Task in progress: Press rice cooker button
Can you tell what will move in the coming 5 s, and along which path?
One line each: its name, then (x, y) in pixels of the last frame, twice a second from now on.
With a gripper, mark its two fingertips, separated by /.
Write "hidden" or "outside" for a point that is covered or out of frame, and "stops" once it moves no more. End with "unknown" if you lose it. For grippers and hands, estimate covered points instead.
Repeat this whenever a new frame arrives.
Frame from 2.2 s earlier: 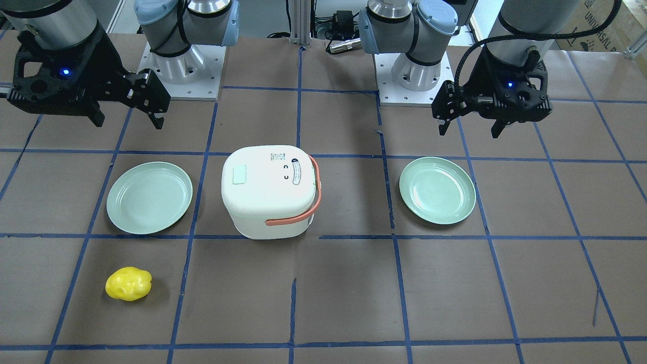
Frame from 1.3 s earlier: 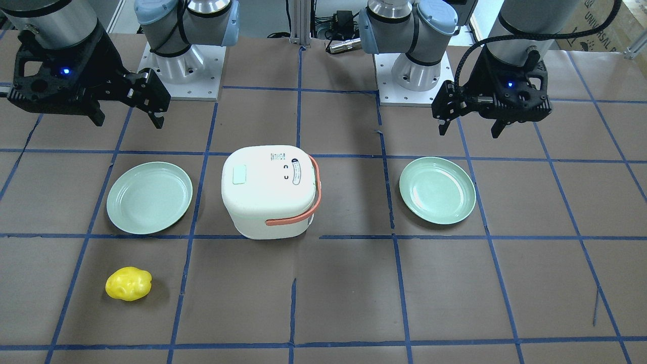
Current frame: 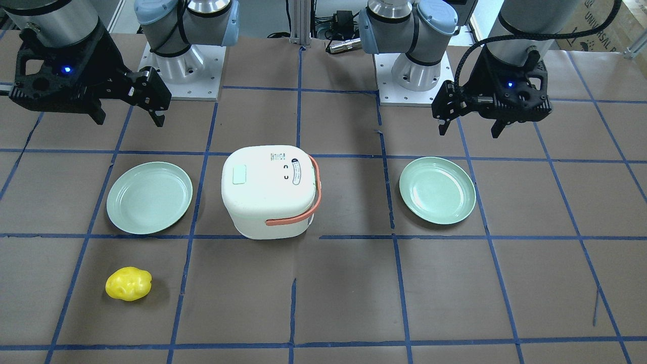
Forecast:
robot's right gripper: (159, 123)/(105, 120) (160, 123)/(105, 120) (163, 125)/(109, 123) (166, 128)/(113, 125) (188, 135)/(165, 134) (213, 141)/(212, 141) (233, 160)/(233, 160) (239, 172)/(239, 172) (235, 177)/(235, 177) stops

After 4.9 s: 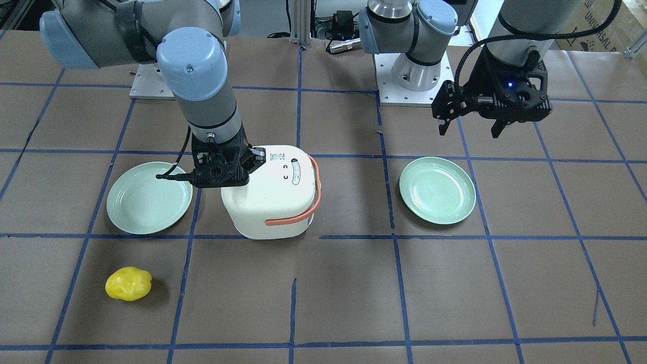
robot's right gripper: (238, 180)/(237, 180) (237, 179)/(237, 179) (231, 168)/(215, 168) (193, 129)/(141, 128) (156, 111)/(102, 107) (157, 113)/(104, 109) (156, 115)/(103, 111) (153, 122)/(99, 118) stops

